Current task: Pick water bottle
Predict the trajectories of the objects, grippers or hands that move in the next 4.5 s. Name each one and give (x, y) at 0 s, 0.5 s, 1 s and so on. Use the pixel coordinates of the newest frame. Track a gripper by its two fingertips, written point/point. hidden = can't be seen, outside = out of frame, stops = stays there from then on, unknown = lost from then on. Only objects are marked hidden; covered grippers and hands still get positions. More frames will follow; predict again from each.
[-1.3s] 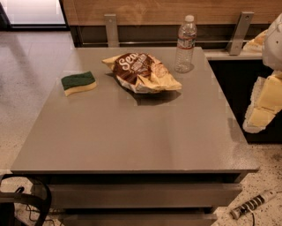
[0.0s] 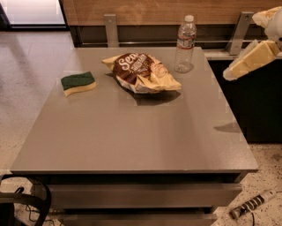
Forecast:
robot gripper: (226, 76)/(254, 17) (214, 60)/(248, 17) (204, 52)/(239, 21) (202, 51)/(238, 20) (195, 49)/(231, 20) (185, 45)/(222, 18) (178, 43)/(211, 22) (173, 40)/(195, 27) (173, 38)/(185, 30) (175, 37)/(181, 31)

